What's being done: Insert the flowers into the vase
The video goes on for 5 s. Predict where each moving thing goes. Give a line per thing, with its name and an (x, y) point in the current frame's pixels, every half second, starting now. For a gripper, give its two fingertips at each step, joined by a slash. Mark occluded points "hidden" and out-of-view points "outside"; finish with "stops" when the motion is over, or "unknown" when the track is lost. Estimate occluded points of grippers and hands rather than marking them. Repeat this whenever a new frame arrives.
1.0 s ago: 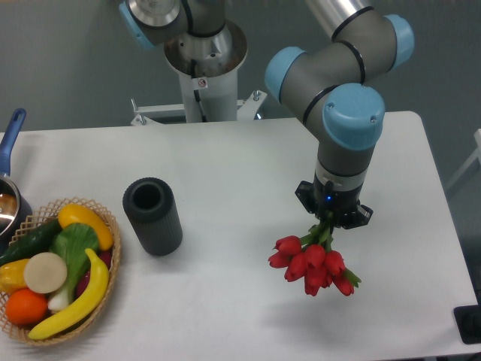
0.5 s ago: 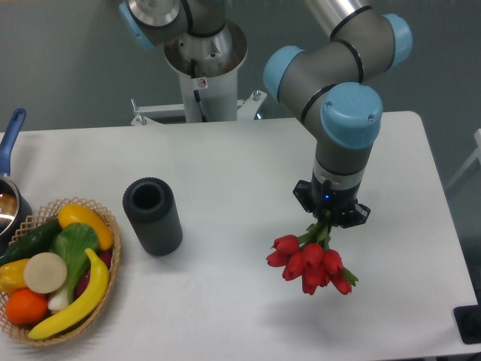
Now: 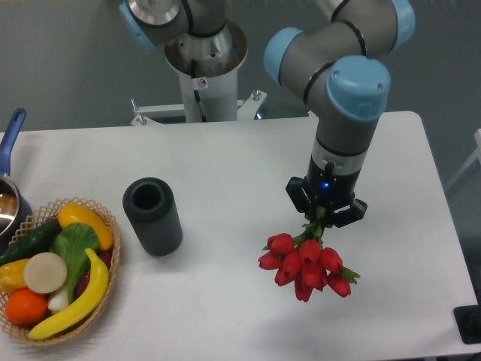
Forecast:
red tulip bouquet: (307, 262) (266, 268) (197, 243) (167, 195) (149, 142) (144, 124) (148, 137) (146, 149) (143, 157) (140, 161) (139, 165)
gripper: (320, 229)/(312, 226) (272, 257)/(263, 253) (201, 255)/(192, 248) (148, 188)/(139, 179) (140, 148)/(132, 138) (141, 157)/(134, 148) (146, 168)/(139, 159) (147, 177)/(140, 168) (143, 187)/(137, 178) (141, 187)/(135, 179) (143, 193)/(137, 184)

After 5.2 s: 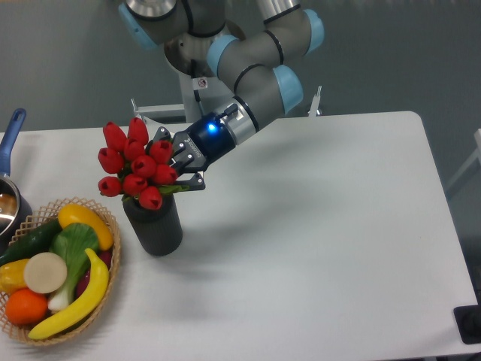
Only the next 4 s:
red tulip bouquet: (139, 166) (139, 174) (143, 181) (148, 187) stops
gripper: (142, 193)/(136, 183) (147, 200)/(137, 186) (157, 207)/(139, 182) (165, 208)/(140, 173) (173, 196)/(145, 163) (207, 184)/(175, 155) (264, 173)/(227, 154) (351, 172)/(311, 161) (402, 181)/(359, 166)

